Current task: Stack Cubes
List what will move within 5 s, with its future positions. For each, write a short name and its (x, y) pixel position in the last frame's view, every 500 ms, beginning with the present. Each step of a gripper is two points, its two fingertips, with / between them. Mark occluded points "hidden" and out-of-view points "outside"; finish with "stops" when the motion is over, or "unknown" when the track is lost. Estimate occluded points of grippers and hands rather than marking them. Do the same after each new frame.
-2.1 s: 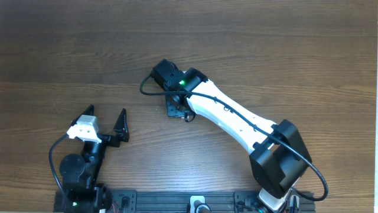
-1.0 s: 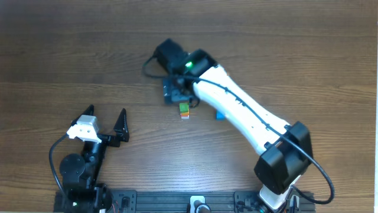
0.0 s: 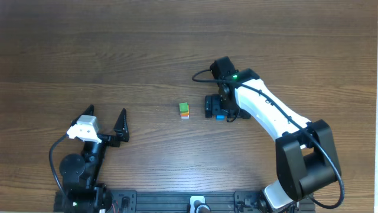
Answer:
robot's right gripper: (210, 114)/(235, 114) (208, 114)/(230, 114) (210, 115)/(227, 115) (212, 115)/(225, 115) (213, 116)/(223, 116) (216, 116)/(221, 116) (215, 102)/(220, 102) (191, 101)/(196, 100) (187, 104)/(192, 104) (184, 105)/(189, 105) (182, 106)/(187, 105)

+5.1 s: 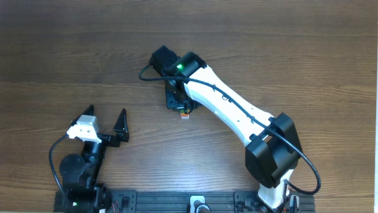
robot's right gripper: (182, 106)/(187, 105) (181, 105)/(186, 105) (181, 106)/(186, 105) (181, 106)/(186, 105) (178, 107)/(189, 105) (170, 101)/(198, 98) (227, 51)/(257, 53) (273, 81)/(306, 88) (272, 100)/(306, 104) (263, 106)/(295, 108) (262, 109)/(293, 111)

